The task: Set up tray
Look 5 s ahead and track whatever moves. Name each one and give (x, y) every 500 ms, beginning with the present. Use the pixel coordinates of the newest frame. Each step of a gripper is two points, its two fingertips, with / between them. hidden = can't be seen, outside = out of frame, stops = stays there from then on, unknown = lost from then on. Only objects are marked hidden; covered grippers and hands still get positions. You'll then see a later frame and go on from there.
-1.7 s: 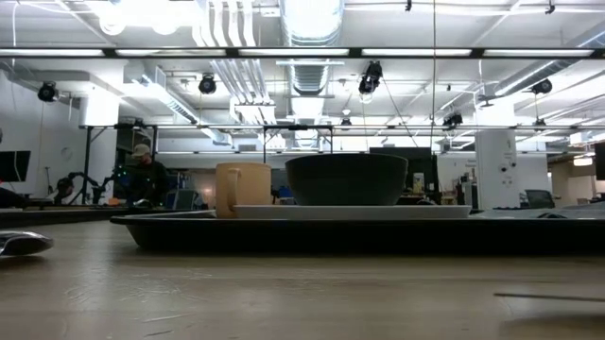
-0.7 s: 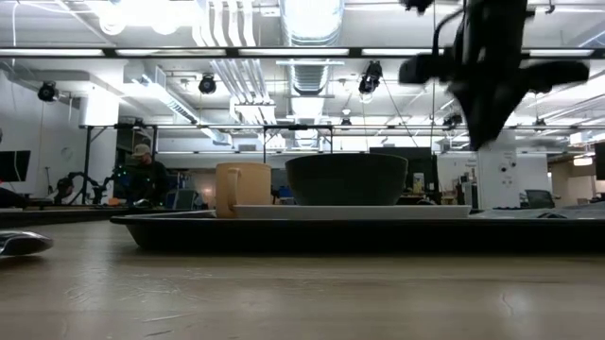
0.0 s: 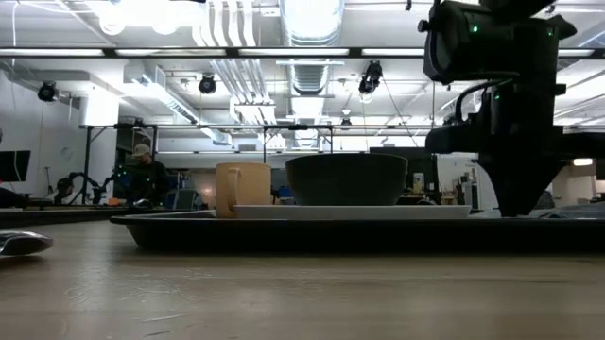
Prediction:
robot's left gripper: outside (206, 1)/outside (146, 61)/(157, 52) (87, 71)/(110, 65) (89, 129)/(127, 119) (125, 144)/(172, 127) (62, 209)/(129, 194) outside/(1, 193) outside outside outside
robot's right gripper: (513, 222)/(514, 222) (499, 198)/(518, 197) (448, 130)/(462, 132) (430, 113)/(442, 116) (430, 114)/(441, 116) (429, 116)/(436, 117) (428, 119)/(434, 119) (428, 119)/(434, 119) (429, 120)/(434, 119) (427, 119)/(431, 118) (424, 117)/(429, 118)

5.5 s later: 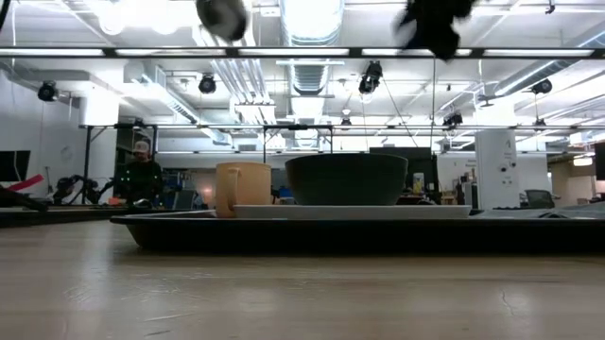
spoon with teal handle: (221, 13) hidden hidden hidden hidden hidden (447, 77) (481, 124) (527, 177) (528, 202) (520, 212)
robot's right gripper: (396, 42)/(398, 60) outside outside outside outside outside outside (452, 121)/(454, 122) (513, 170)/(516, 170) (512, 214)/(513, 214) (498, 215)/(506, 216)

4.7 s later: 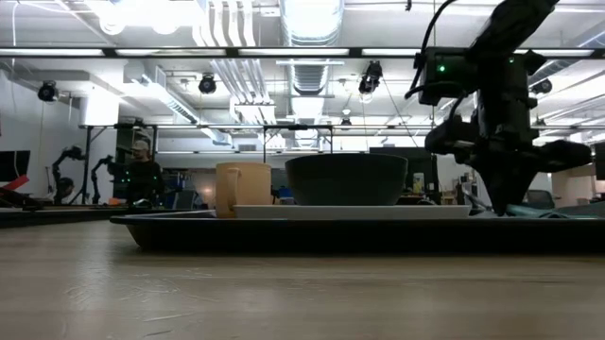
robot's left gripper: outside outside outside (185, 12)/(201, 13) (182, 12)/(198, 12) (184, 0)/outside (184, 0)/outside outside (175, 34)/(183, 16) (180, 61)/(180, 43) (148, 46)/(134, 26)
robot's right gripper: (505, 215)/(506, 215) (502, 214)/(519, 216) (465, 136)/(485, 144) (473, 152)/(493, 163) (476, 195)/(498, 201) (478, 212)/(502, 220) (473, 213)/(496, 223) (461, 112)/(477, 125) (465, 86)/(475, 101) (460, 79)/(461, 98) (461, 53)/(460, 76)

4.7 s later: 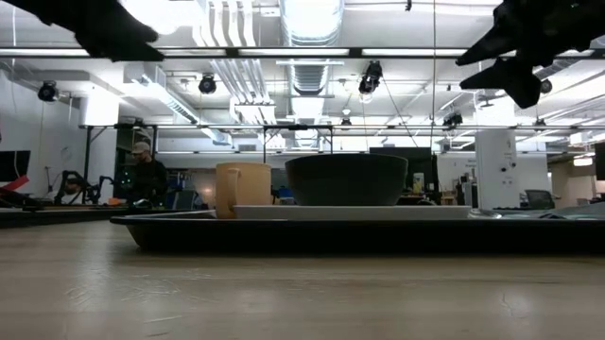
robot's left gripper: (166, 54)/(162, 37) (134, 17)/outside (120, 41)/(70, 7) (126, 65)/(77, 35) (127, 71)/(78, 45) (127, 73)/(78, 45) (127, 73)/(79, 46) (127, 73)/(79, 46) (131, 91)/(86, 68) (133, 100)/(90, 77) (133, 100)/(90, 77)
robot's right gripper: (457, 67)/(459, 87) (460, 39)/(455, 62) (453, 15)/(446, 40) outside/(451, 13) outside/(466, 10) (517, 1)/(490, 31) (546, 0)/(513, 31) (545, 14)/(514, 43) (601, 18)/(551, 49) outside/(557, 50) outside/(556, 50)

